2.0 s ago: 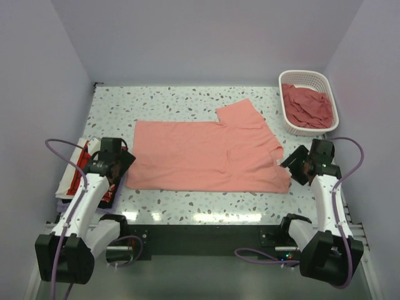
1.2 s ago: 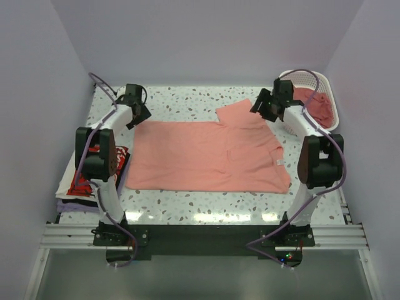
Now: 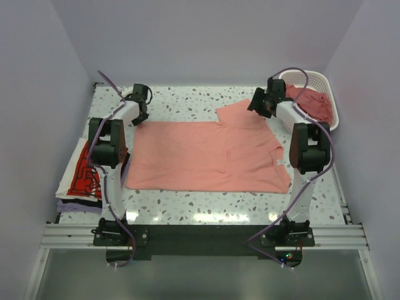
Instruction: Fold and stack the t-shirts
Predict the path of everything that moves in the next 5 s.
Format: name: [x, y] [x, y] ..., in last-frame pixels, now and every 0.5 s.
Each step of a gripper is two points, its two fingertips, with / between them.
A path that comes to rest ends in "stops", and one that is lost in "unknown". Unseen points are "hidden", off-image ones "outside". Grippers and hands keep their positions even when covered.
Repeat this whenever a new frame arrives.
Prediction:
salmon pink t-shirt: [211, 153] [211, 153] [211, 153] [211, 153] [212, 153] [212, 153] [211, 157] [211, 163] stops
robot's left gripper: [136, 124]/[140, 121] [138, 123]/[138, 122] [138, 123]/[138, 122] [138, 123]/[139, 122] [139, 122]/[139, 122] [139, 124]/[139, 123] [134, 128]/[135, 128] [133, 139]/[133, 139] [132, 144]/[133, 144] [132, 148]/[133, 148] [131, 155]/[135, 152]
robot's right gripper: [249, 109]/[259, 113] [249, 110]/[259, 114] [253, 110]/[261, 113] [254, 111]/[255, 111] [257, 109]/[257, 109] [267, 104]/[267, 104] [273, 119]/[273, 119] [276, 138]/[276, 138] [275, 152]/[275, 152] [274, 159]/[274, 159] [271, 167]/[272, 167]

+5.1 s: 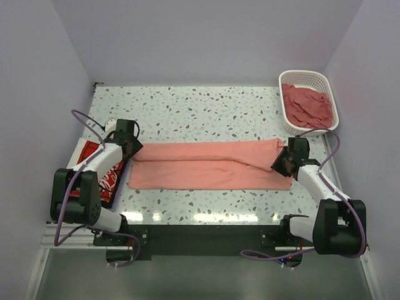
robot's left gripper: [128, 155]/[137, 148] [137, 147]/[147, 140] [143, 148]/[153, 142] [143, 148]/[153, 142] [143, 150]/[153, 144] [143, 151]/[153, 145] [143, 151]/[153, 145] [144, 151]/[153, 146] [144, 152]/[153, 146] [145, 155]/[155, 149] [149, 155]/[158, 149]
robot's right gripper: [272, 166]/[275, 169] [265, 146]/[273, 151] [244, 140]/[252, 142] [236, 140]/[244, 141] [236, 140]/[242, 141] [238, 141]/[239, 141] [237, 139]/[241, 140] [237, 142]/[239, 142] [241, 140]/[241, 140] [247, 148]/[247, 148] [249, 162]/[249, 162]

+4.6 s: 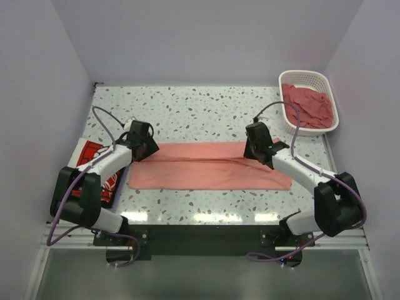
robot's left gripper: [146, 155]/[156, 149] [149, 154]/[158, 148] [146, 163]/[155, 157] [145, 163]/[153, 157] [148, 159]/[156, 154] [157, 156]/[165, 151] [177, 155]/[186, 153] [213, 161]/[223, 162] [229, 169]/[240, 172] [231, 172]/[240, 176] [231, 174]/[235, 176]
robot's right gripper: [248, 152]/[248, 152] [248, 165]/[248, 165] [245, 170]/[245, 170] [238, 168]/[238, 168] [235, 172]/[235, 172] [233, 172]/[233, 172] [231, 165]/[240, 171] [261, 153]/[274, 159] [268, 159]/[276, 163] [266, 160]/[272, 163] [267, 161]/[269, 162]

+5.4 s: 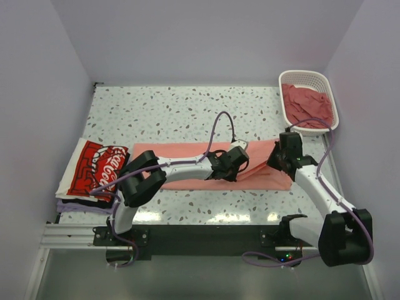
salmon pink t-shirt: [210, 166] [210, 166] [210, 166] [211, 166] [211, 166] [208, 164] [202, 170] [212, 166] [214, 165] [214, 163] [215, 154]
robot's left gripper: [231, 175]/[233, 176] [227, 171]/[228, 171] [226, 167]/[227, 167] [220, 162]/[222, 162] [204, 166]/[205, 166] [192, 173]/[194, 173] [209, 185]/[210, 185] [218, 171]/[225, 171] [197, 188]/[203, 188] [189, 206]/[193, 206] [199, 197]/[204, 197]
robot's right gripper: [268, 162]/[268, 162] [266, 173]/[266, 173] [265, 176]/[265, 176] [264, 171]/[269, 174] [256, 169]/[261, 172] [247, 161]/[252, 163] [236, 135]/[241, 137] [223, 118]/[233, 119] [227, 119]/[239, 120] [223, 132]/[235, 133] [214, 115]/[226, 115]

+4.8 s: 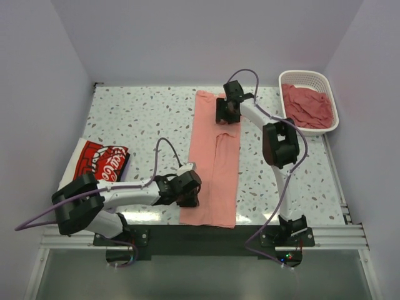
salmon pink t-shirt: [214, 159] [216, 148] [216, 148] [216, 148] [216, 148] [216, 148] [216, 149] [216, 152] [216, 146] [216, 137] [216, 129]
robot's left gripper: [194, 204]/[198, 204] [200, 194]/[206, 193] [197, 183]/[205, 182] [185, 201]/[192, 201] [185, 207]/[193, 207] [191, 208]/[191, 208] [189, 209]/[189, 209] [188, 213]/[188, 213] [202, 183]/[202, 183] [199, 154]/[199, 154] [195, 139]/[195, 139]
robot's right gripper: [218, 122]/[229, 123] [212, 112]/[227, 112] [228, 124]/[245, 129] [242, 192]/[253, 195] [241, 207]/[250, 210] [238, 207]/[242, 209] [239, 212]/[239, 212] [244, 215]/[244, 215] [240, 190]/[240, 190] [234, 150]/[234, 150] [236, 137]/[236, 137]

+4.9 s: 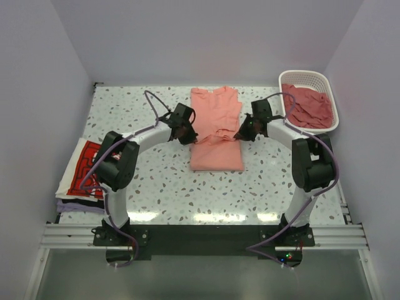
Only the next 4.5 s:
robot's left gripper: [196, 140]/[196, 140] [196, 130]/[196, 130] [183, 129]/[194, 123] [205, 129]/[206, 129] [198, 129]/[199, 129] [198, 128]/[199, 128] [195, 140]/[197, 140] [193, 154]/[194, 153] [201, 159]/[203, 158] [196, 166]/[198, 166]
robot's right gripper: [236, 137]/[236, 137] [238, 131]/[238, 131] [238, 124]/[244, 129] [216, 128]/[219, 130] [226, 125]/[228, 127] [231, 125]/[233, 127] [233, 143]/[235, 145] [236, 156]/[238, 157] [226, 159]/[229, 160] [237, 162]/[240, 164]

